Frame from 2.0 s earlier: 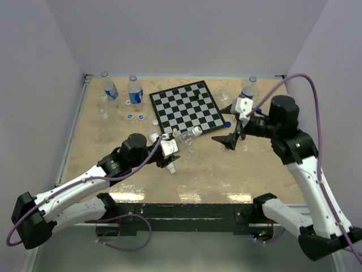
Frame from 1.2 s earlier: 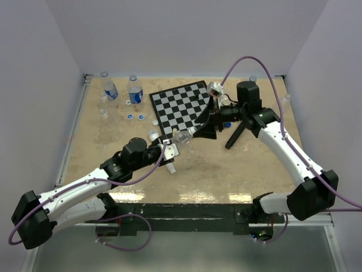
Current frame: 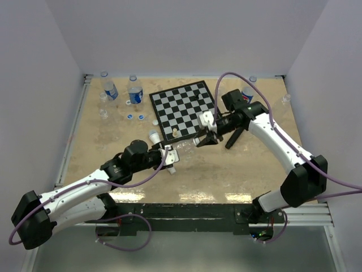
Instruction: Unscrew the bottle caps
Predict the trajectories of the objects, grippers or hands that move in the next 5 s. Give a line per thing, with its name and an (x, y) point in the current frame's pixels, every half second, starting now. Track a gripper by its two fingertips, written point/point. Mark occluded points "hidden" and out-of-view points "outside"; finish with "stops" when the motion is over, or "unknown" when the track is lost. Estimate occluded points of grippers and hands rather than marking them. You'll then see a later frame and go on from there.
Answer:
robot's right gripper: (197, 144)/(195, 139) (200, 149)/(195, 137) (199, 146)/(199, 128) (196, 143)/(201, 130) (197, 144)/(199, 137) (199, 146)/(199, 140) (202, 149)/(199, 143) (206, 158)/(200, 138) (201, 149)/(202, 134) (201, 149)/(201, 142) (203, 148)/(201, 142)

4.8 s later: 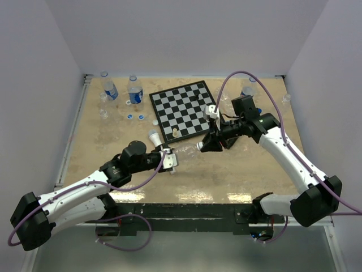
robot's right gripper: (201, 149)/(201, 144) (205, 148)/(203, 141) (209, 155)/(202, 139) (215, 158)/(210, 137) (207, 151)/(207, 136) (202, 149)/(201, 142) (203, 148)/(202, 142) (204, 149)/(201, 143) (207, 153)/(203, 135) (204, 150)/(205, 137) (202, 147)/(202, 142)

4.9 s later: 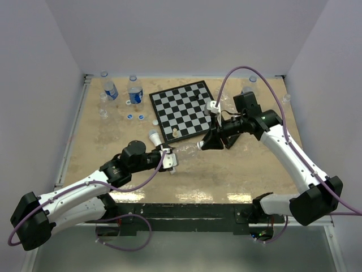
robot's right gripper: (202, 147)/(202, 142) (204, 148)/(203, 141) (207, 147)/(204, 141) (208, 156)/(204, 149) (210, 155)/(207, 131) (205, 151)/(206, 135) (202, 150)/(203, 142) (203, 151)/(203, 145) (204, 149)/(203, 143) (207, 146)/(203, 140) (210, 162)/(202, 144)

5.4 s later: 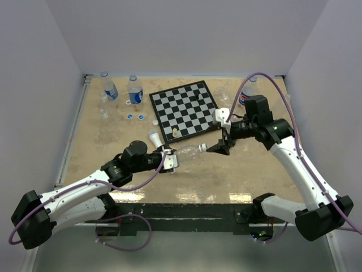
white bottle cap: (203, 148) (203, 148) (203, 148) (203, 149) (203, 148) (203, 147) (204, 146) (209, 142) (213, 138) (221, 136) (233, 140)
robot's right gripper: (207, 150)/(206, 131) (204, 150)/(204, 138) (202, 151)/(202, 145) (205, 152)/(203, 145) (204, 150)/(201, 143) (209, 157)/(205, 138) (205, 155)/(203, 141) (205, 151)/(204, 146) (210, 146)/(208, 140) (225, 136)/(225, 130) (247, 146)/(250, 143)

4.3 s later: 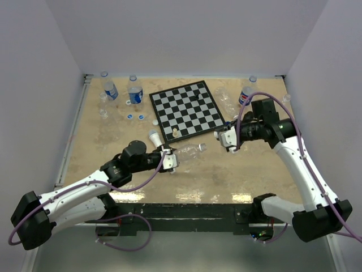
clear plastic bottle: (188, 152) (189, 152) (191, 152) (194, 149) (198, 144) (202, 140) (219, 126) (261, 125) (262, 130) stops
white bottle cap: (217, 135) (228, 138) (240, 142) (248, 144) stops
robot's left gripper: (177, 150)/(179, 162) (177, 151)/(179, 162) (178, 151)/(180, 163) (188, 149)/(190, 161) (195, 147)/(197, 159) (197, 145)/(200, 157) (169, 122)/(183, 143) (155, 132)/(171, 150) stops
robot's right gripper: (217, 137)/(216, 131) (247, 146)/(250, 142) (244, 145)/(252, 135) (211, 154)/(206, 130) (204, 162)/(195, 139) (200, 152)/(196, 141) (220, 128)/(223, 118) (256, 126)/(264, 121) (261, 128)/(269, 124) (258, 128)/(269, 123) (257, 129)/(270, 122)

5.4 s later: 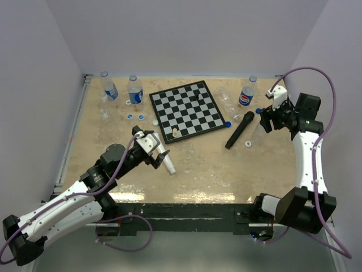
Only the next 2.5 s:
robot's left gripper: (154, 132)/(169, 149) (147, 121)/(165, 136) (146, 86)/(166, 98) (130, 88)/(152, 98) (123, 93)/(145, 105) (126, 90)/(149, 103)
robot's right gripper: (261, 122)/(275, 114) (267, 101)/(288, 87) (270, 87)/(299, 73) (268, 91)/(298, 78) (274, 86)/(305, 79) (278, 85)/(309, 79)

